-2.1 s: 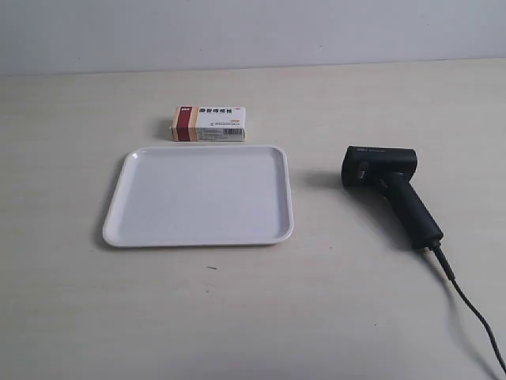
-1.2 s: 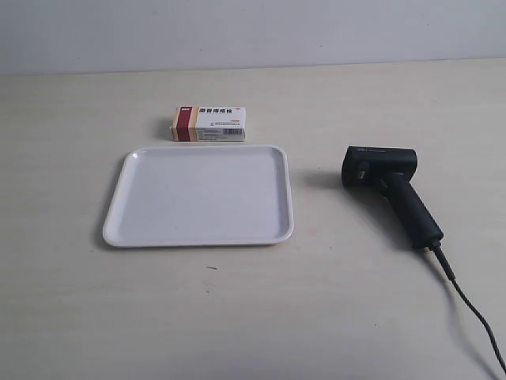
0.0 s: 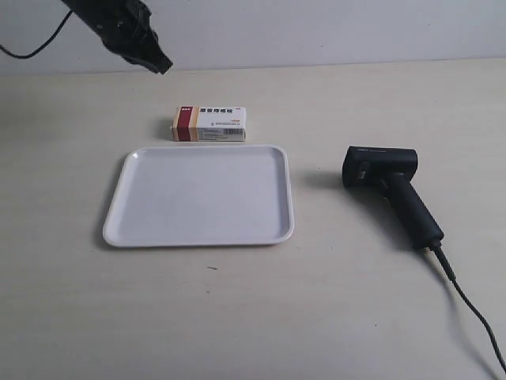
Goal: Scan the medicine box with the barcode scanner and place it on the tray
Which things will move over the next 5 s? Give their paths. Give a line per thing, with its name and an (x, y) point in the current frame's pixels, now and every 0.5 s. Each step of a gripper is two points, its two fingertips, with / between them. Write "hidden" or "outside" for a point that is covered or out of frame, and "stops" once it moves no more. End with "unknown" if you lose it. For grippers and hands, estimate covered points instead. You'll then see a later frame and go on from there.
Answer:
white and red medicine box: (209, 124) (209, 124) (209, 124) (208, 119) (208, 106) (205, 93) (194, 139) (187, 156) (188, 164) (189, 170) (188, 171)
black handheld barcode scanner: (393, 192) (393, 192) (393, 192) (393, 192) (393, 192) (393, 192) (393, 192) (392, 192) (386, 188) (383, 185) (389, 188)
robot's left gripper: (161, 67)/(161, 67) (185, 63)/(209, 101) (206, 91)/(217, 136) (205, 96)/(216, 140) (201, 104)/(209, 127) (201, 45)/(210, 69) (183, 122)/(187, 158) (183, 137)/(183, 174) (184, 144)/(183, 181) (189, 151)/(187, 188) (186, 151)/(183, 188)
robot's right gripper: outside outside outside outside outside outside (409, 176)/(459, 179) (369, 191)/(412, 187) (367, 181)/(406, 173) (363, 189)/(401, 175) (366, 189)/(403, 175)

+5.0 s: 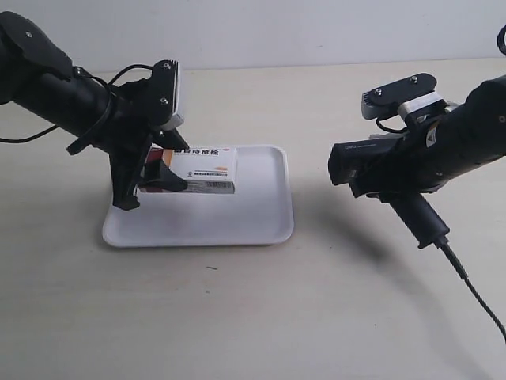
white and red medicine box: (188, 170) (193, 177) (193, 182) (193, 188) stops
robot's left gripper: (187, 151)/(184, 188) (189, 162)/(188, 197) (188, 173)/(191, 205) (185, 140)/(195, 198) (115, 38)/(116, 39) (41, 102)/(43, 104) outside outside outside stops
robot's right gripper: (365, 189)/(403, 175) (378, 179)/(418, 172) (367, 194)/(405, 190) (361, 183)/(425, 181) outside outside outside outside outside outside outside

